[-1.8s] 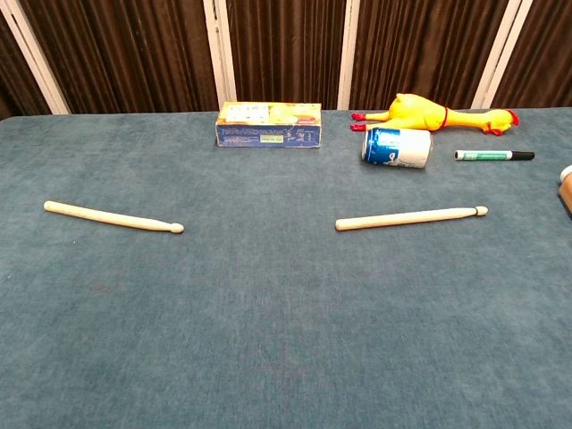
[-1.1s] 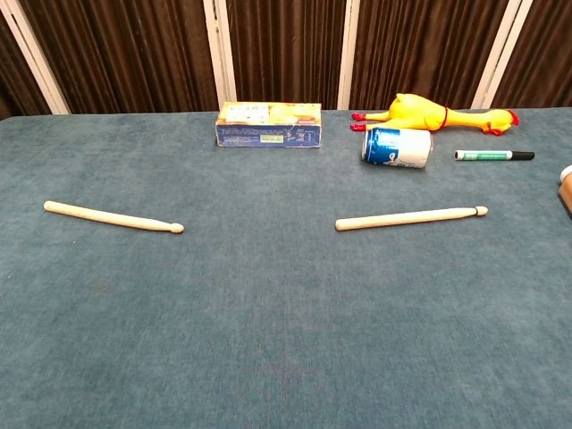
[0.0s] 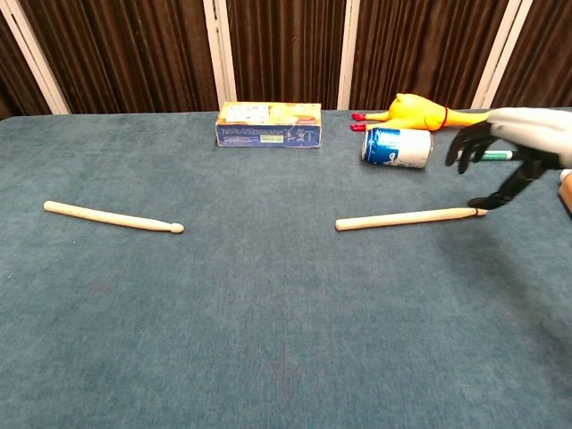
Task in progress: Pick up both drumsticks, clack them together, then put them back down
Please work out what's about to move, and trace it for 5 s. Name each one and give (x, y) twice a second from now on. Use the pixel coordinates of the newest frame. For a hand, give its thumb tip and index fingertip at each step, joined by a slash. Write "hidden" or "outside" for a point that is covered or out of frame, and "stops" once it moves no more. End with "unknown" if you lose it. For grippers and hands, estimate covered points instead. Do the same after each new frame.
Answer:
wooden drumstick with black ring: (411, 218) (411, 218) (411, 218) (411, 218) (412, 223) (412, 225) (412, 219) (410, 211) (407, 160) (459, 58) (533, 2)
right robot hand: (468, 203)/(461, 173) (440, 212)/(433, 194) (425, 220)/(419, 206) (421, 224)/(415, 210) (415, 230)/(411, 217) (413, 232)/(410, 219) (412, 226)/(410, 213) (406, 219)/(405, 205) (406, 169)/(405, 151) (469, 76)/(474, 55) (529, 9)/(533, 0)

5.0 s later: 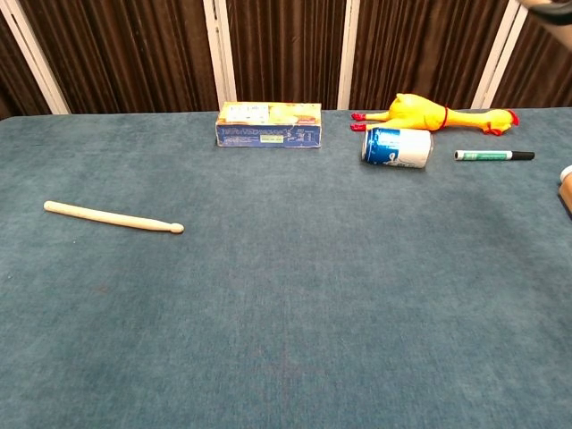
wooden drumstick with black ring: (533, 2) hidden hidden hidden hidden hidden hidden hidden hidden hidden (440, 2)
plain wooden drumstick: (113, 218) (113, 218) (113, 218) (113, 218) (111, 219) (112, 218) (109, 221) (107, 221) (103, 209) (103, 168) (119, 62)
left robot hand: outside (38, 199)/(59, 175) (59, 209)/(77, 187) (82, 218)/(93, 201) (84, 222)/(87, 209) (82, 222)/(86, 211) (84, 224)/(86, 214) (82, 224)/(82, 213) (80, 214)/(80, 201) (83, 178)/(81, 162) (87, 97)/(77, 72)
right robot hand: (529, 9)/(533, 0) outside outside outside outside outside outside outside outside outside (440, 10)/(450, 0)

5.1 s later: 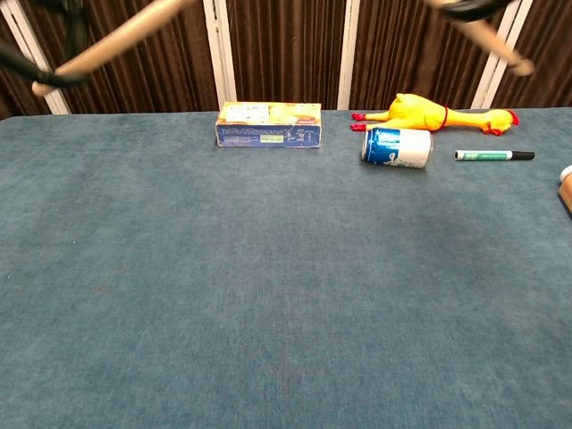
wooden drumstick with black ring: (440, 2) (333, 11) (340, 11) (342, 13) (345, 13) (346, 14) (346, 19) (348, 21) (353, 18) (408, 57) (477, 128)
plain wooden drumstick: (123, 38) (127, 2) (182, 24) (240, 34) (265, 30) (278, 29) (283, 32) (286, 34) (287, 39) (223, 60) (68, 143)
left robot hand: (88, 79)/(76, 52) (107, 43)/(91, 20) (154, 72)/(137, 56) (214, 79)/(200, 62) (242, 72)/(228, 54) (257, 70)/(243, 51) (262, 75)/(247, 55) (264, 78)/(250, 58) (263, 84)/(249, 63) (194, 99)/(184, 77) (37, 166)/(34, 147)
right robot hand: (440, 10)/(450, 0) (334, 21)/(349, 2) (341, 21)/(355, 3) (341, 21)/(356, 4) (341, 20)/(356, 4) (339, 21)/(356, 7) (336, 24)/(355, 10) (338, 27)/(354, 12) (341, 23)/(356, 7) (403, 64)/(406, 47) (472, 135)/(472, 119)

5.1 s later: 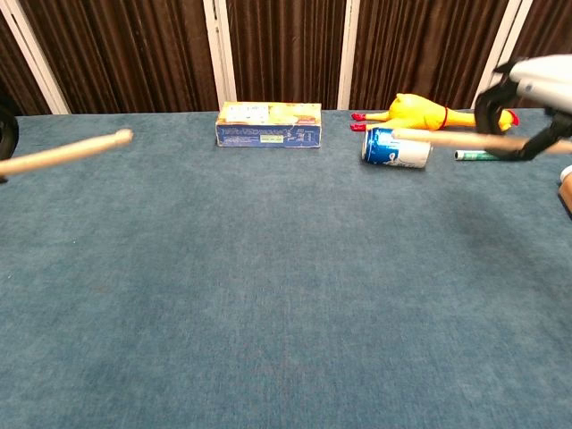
wooden drumstick with black ring: (491, 142) (458, 190) (457, 189) (469, 188) (482, 184) (481, 184) (433, 193) (402, 203) (396, 204) (402, 203) (401, 206)
plain wooden drumstick: (38, 160) (55, 228) (84, 228) (109, 210) (124, 212) stops
left robot hand: (5, 180)/(4, 161) (22, 237)/(24, 221) (62, 236)/(60, 222) (86, 219)/(84, 206) (98, 221)/(105, 206) (100, 212)/(126, 182) (86, 150)/(116, 113) outside outside outside outside
right robot hand: (486, 149)/(485, 133) (454, 199)/(451, 184) (453, 198)/(450, 182) (464, 197)/(462, 181) (475, 192)/(473, 177) (474, 192)/(472, 177) (428, 200)/(426, 186) (398, 210)/(396, 197) (393, 210)/(391, 198) (400, 207)/(397, 197) (407, 202)/(400, 193)

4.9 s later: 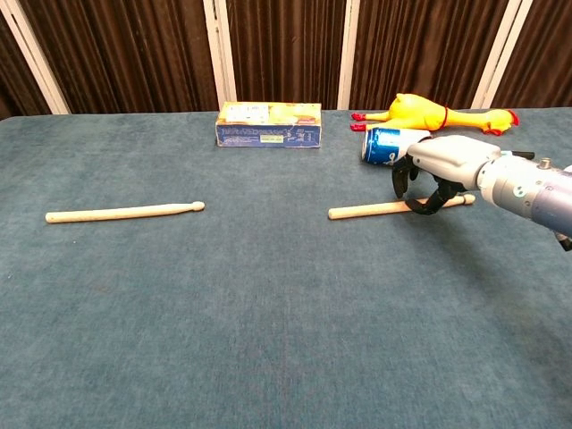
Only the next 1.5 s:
right robot hand: (406, 202)/(399, 197) (420, 196)/(410, 164) (450, 171)/(435, 98) outside

